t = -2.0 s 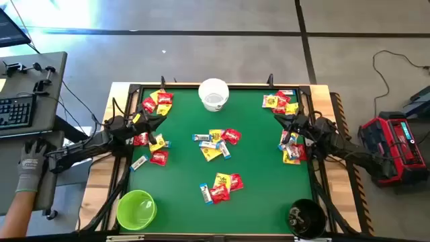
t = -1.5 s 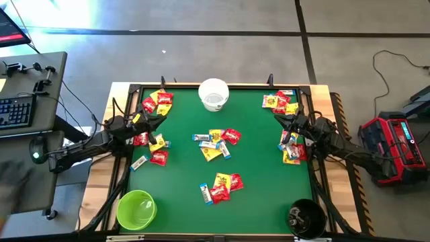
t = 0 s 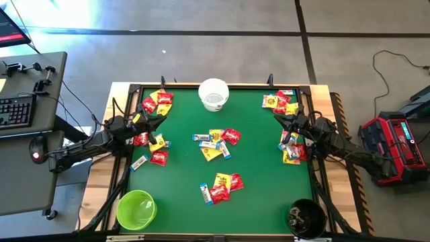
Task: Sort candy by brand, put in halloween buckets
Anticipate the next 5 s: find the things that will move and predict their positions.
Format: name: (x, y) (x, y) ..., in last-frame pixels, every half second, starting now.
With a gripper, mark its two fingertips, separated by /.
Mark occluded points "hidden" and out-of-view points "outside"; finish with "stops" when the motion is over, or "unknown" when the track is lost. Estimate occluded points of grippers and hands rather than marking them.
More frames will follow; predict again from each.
robot's left gripper: (167, 117)/(167, 117) (167, 117)/(167, 117) (165, 115)/(165, 115) (161, 110)/(161, 110) (170, 114)/(170, 114) (176, 112)/(176, 112) (178, 115)/(178, 115) (170, 111)/(170, 111) (166, 108)/(170, 112) (163, 110)/(167, 114) (167, 111)/(167, 111)

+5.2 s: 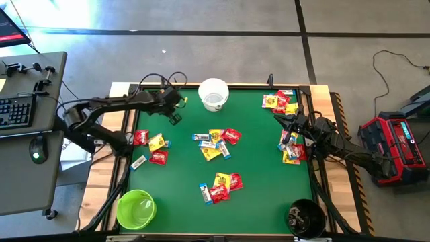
robot's left gripper: (173, 108)/(173, 108) (193, 92)/(193, 92) (213, 90)/(213, 90) (212, 93)/(212, 93) (213, 94)/(213, 94) (213, 95)/(213, 95) (213, 89)/(213, 89) (219, 106)/(219, 106) (203, 123)/(203, 123) (177, 114)/(177, 114) (192, 94)/(192, 94)

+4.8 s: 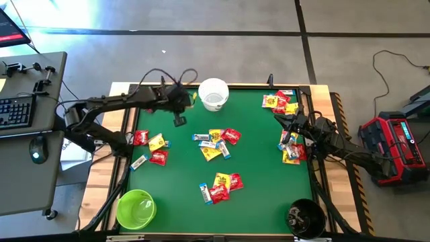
yellow candy packet: hidden hidden (216, 90) (217, 95) (217, 95) (214, 98) (212, 99) stops
robot's left gripper: (186, 106)/(186, 106) (205, 87)/(205, 87) (212, 91)/(212, 91) (214, 96)/(214, 96) (214, 96)/(214, 96) (215, 94)/(214, 96) (215, 89)/(215, 90) (224, 85)/(224, 85) (218, 94)/(218, 94) (211, 106)/(211, 106) (209, 111)/(209, 111)

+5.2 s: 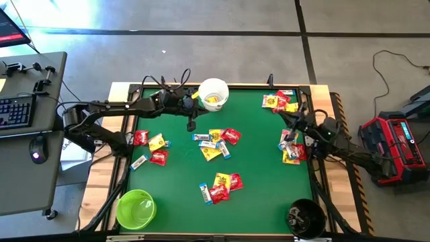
red Skittles packet: (159, 158) (159, 158) (159, 158) (159, 158) (159, 158) hidden hidden hidden (159, 157) (161, 166) (163, 173)
robot's left gripper: (208, 112)/(208, 112) (207, 115)/(207, 115) (204, 122)/(204, 122) (202, 127)/(202, 127) (193, 141)/(193, 141) (172, 157)/(171, 159) (166, 160)/(164, 165) (160, 158)/(158, 163) (159, 160)/(159, 160) (163, 161)/(163, 161) (156, 181)/(156, 181)
robot's right gripper: (279, 111)/(279, 111) (279, 111)/(279, 111) (270, 109)/(270, 109) (260, 115)/(262, 111) (254, 121)/(255, 118) (252, 125)/(253, 120) stops

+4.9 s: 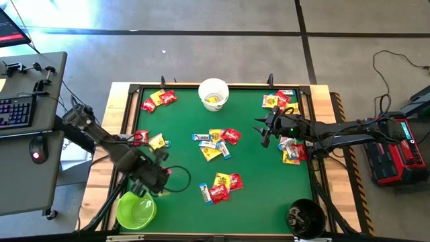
red Skittles packet: (163, 173) hidden hidden hidden hidden (143, 212) stops
robot's left gripper: (158, 176)/(158, 176) (140, 199)/(140, 199) (139, 212)/(139, 212) (138, 209)/(138, 209) (139, 209)/(139, 209) (140, 206)/(139, 209) (142, 206)/(142, 206) (167, 179)/(167, 179) (194, 162)/(194, 162) (206, 138)/(206, 138) (206, 126)/(206, 126)
robot's right gripper: (251, 126)/(254, 119) (251, 125)/(254, 119) (251, 125)/(254, 119) (251, 126)/(254, 119) (251, 125)/(254, 119) (252, 124)/(255, 118) (252, 124)/(254, 119) (253, 125)/(254, 121) (253, 129)/(255, 125) (267, 131)/(271, 125) (277, 145)/(280, 138)

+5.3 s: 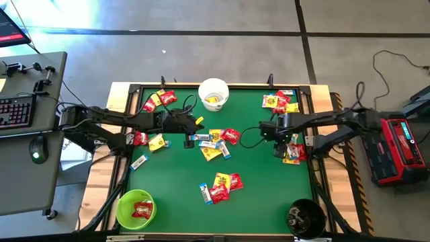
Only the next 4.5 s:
blue and white candy bar: (286, 143) (286, 143) (285, 143) (282, 143) (277, 143) (275, 143) (272, 141) (269, 140) (255, 158) (252, 161)
yellow candy packet: (291, 138) (290, 137) (288, 137) (285, 136) (282, 135) (279, 135) (278, 134) (277, 134) hidden (277, 132)
robot's right gripper: (279, 147)/(280, 140) (285, 151)/(283, 143) (283, 149)/(280, 142) (275, 146)/(275, 143) (264, 143)/(264, 143) (264, 144)/(265, 139) (266, 146)/(267, 143) (257, 143)/(257, 143) (260, 154)/(260, 154) (252, 165)/(253, 160)

